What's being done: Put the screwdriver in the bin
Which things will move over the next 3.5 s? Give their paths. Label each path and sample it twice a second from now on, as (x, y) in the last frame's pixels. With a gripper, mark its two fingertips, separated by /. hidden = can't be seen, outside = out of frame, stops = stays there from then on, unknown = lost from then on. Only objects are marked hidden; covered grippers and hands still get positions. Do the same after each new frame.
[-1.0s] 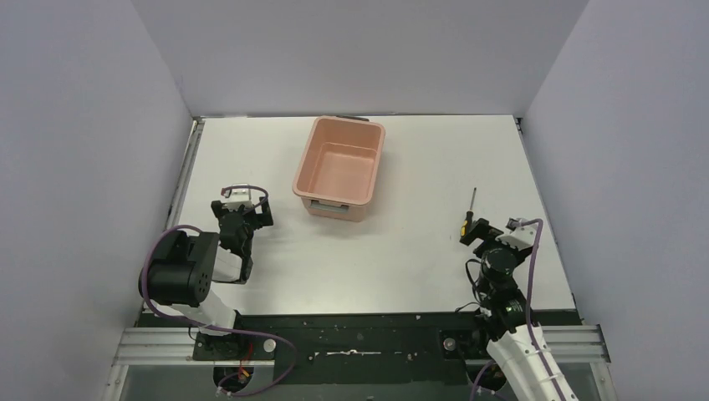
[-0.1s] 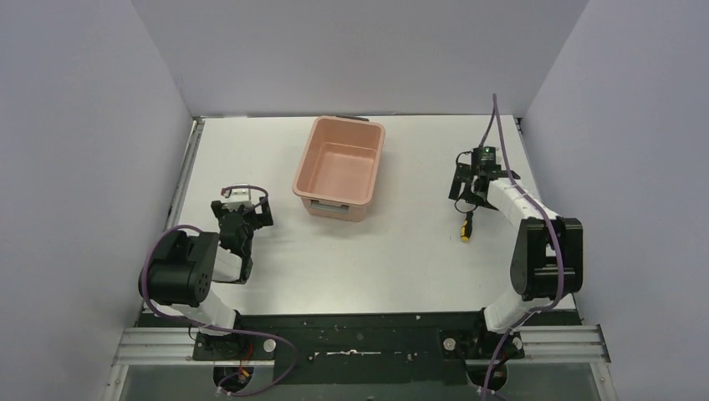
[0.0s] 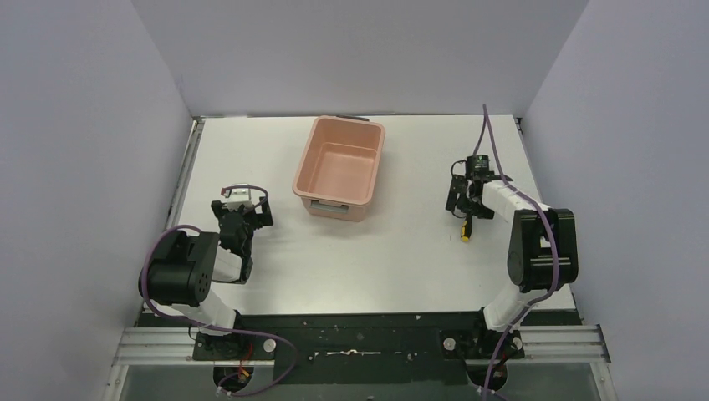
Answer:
yellow and black screwdriver: (470, 217) (471, 187) (456, 124) (345, 107) hidden hidden (347, 182) (347, 182)
right black gripper: (450, 208)/(490, 216) (466, 192)/(474, 193) (451, 133)/(459, 134) (342, 140)/(351, 140) (337, 183)/(348, 183) (334, 187)/(355, 188) (343, 140)/(395, 137) (427, 184)/(481, 186)

